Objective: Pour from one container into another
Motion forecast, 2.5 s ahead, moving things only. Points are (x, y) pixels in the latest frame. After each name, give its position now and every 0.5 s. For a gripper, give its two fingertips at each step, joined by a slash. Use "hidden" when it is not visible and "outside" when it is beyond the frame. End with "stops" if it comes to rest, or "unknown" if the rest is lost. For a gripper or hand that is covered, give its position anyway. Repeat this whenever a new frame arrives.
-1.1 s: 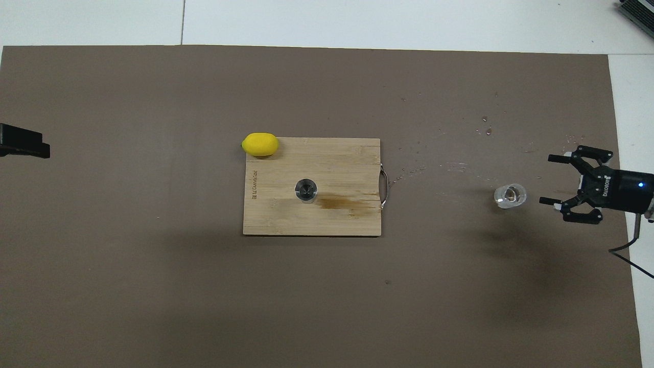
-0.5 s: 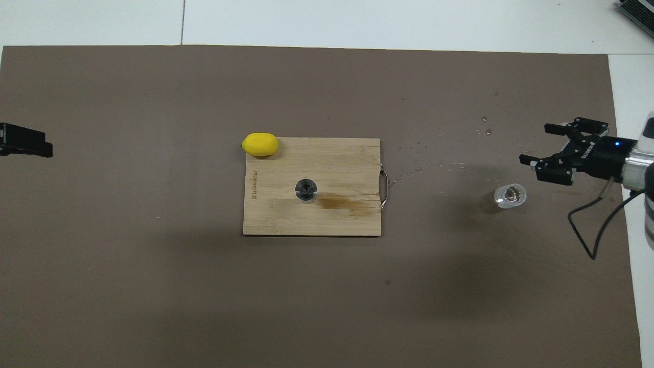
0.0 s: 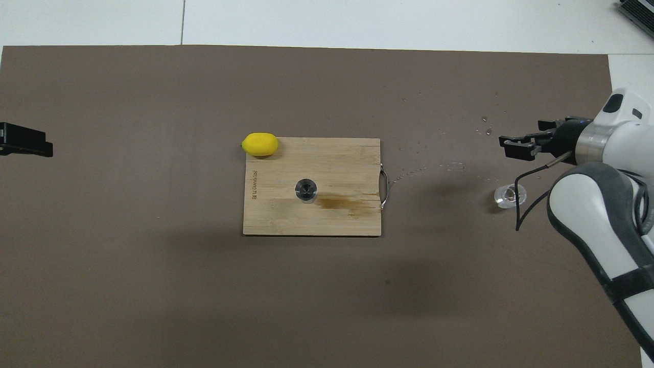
robot's right gripper: (539, 124)/(502, 139) (588, 151)/(540, 154) outside/(611, 197) outside/(631, 199) outside/(620, 198) outside/(619, 199)

